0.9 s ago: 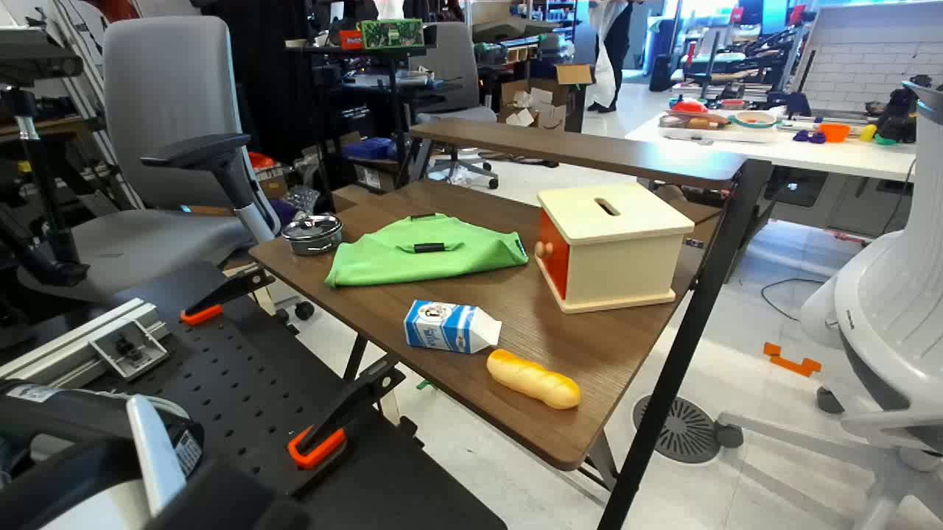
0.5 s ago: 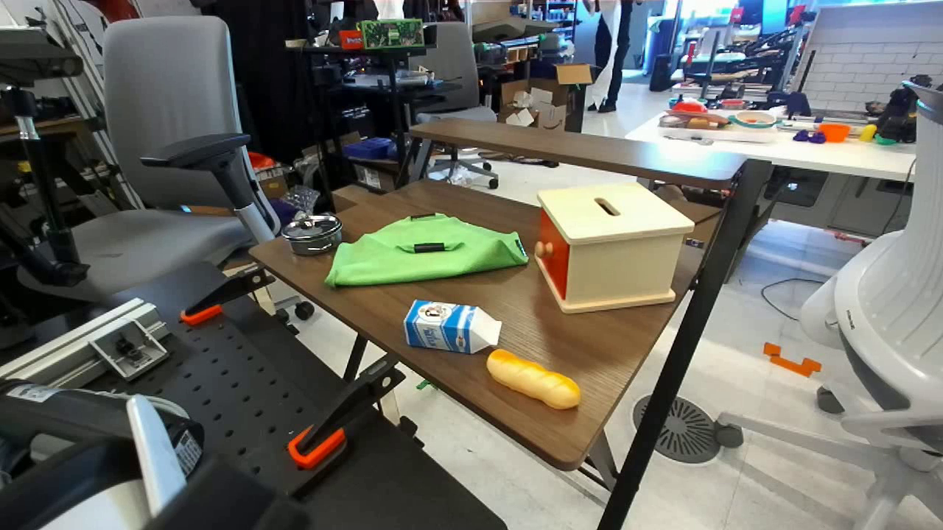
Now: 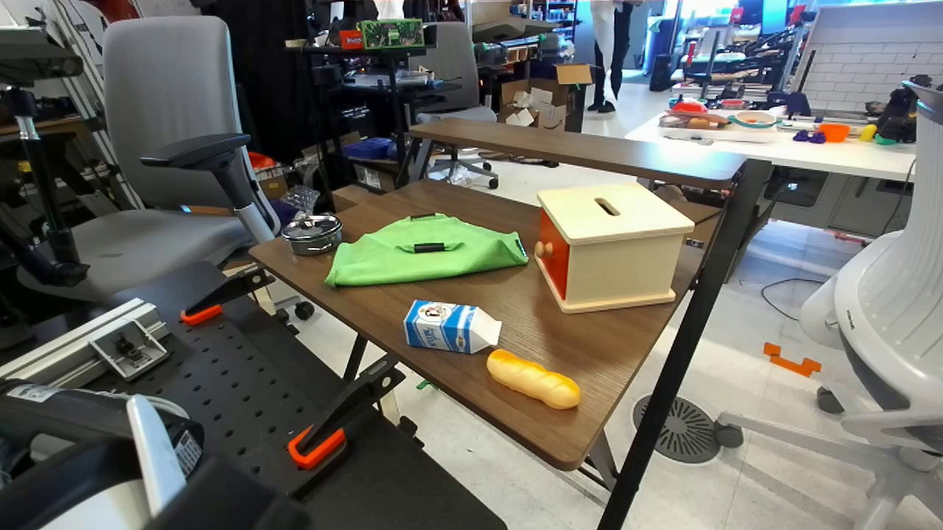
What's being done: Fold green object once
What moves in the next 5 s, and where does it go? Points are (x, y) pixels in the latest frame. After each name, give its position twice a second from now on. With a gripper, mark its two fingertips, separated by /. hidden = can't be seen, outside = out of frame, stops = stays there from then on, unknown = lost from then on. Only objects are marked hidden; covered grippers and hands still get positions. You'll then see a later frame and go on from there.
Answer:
gripper: outside/(208, 2) outside/(208, 2) outside/(210, 9) (305, 60)/(264, 64) (363, 119)/(342, 115) (382, 161)/(371, 151) (397, 183)/(388, 173) (410, 206)/(402, 196) (417, 218)/(409, 209) (416, 220)/(412, 215) (415, 218)/(415, 217)

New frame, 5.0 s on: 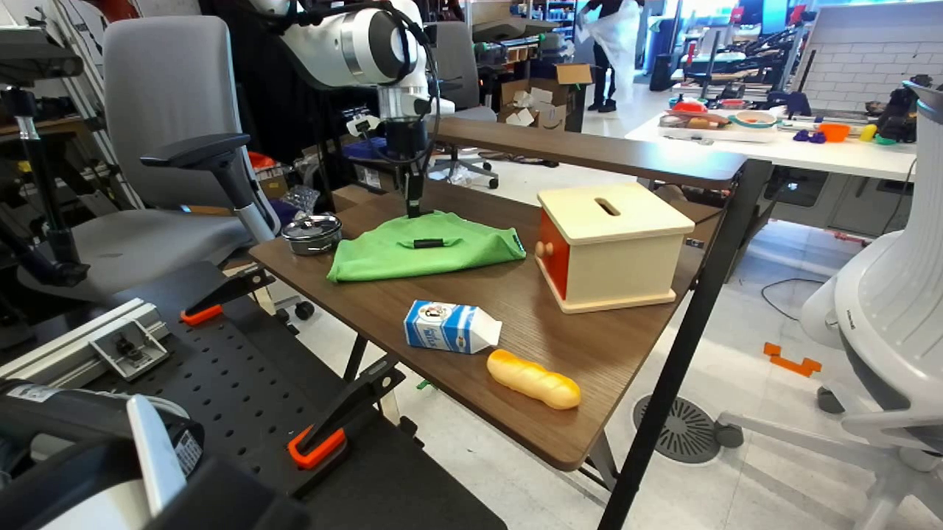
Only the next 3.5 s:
green cloth: (424, 247) (432, 233) (439, 219) (438, 225) (436, 233) (421, 258) (414, 269) (414, 269)
gripper: (415, 218)/(415, 217) (424, 207)/(424, 206) (430, 173)/(430, 173) (419, 169)/(418, 169) (376, 224)/(376, 223) (344, 268)/(344, 267) (340, 272)/(335, 264) (369, 217)/(350, 211)

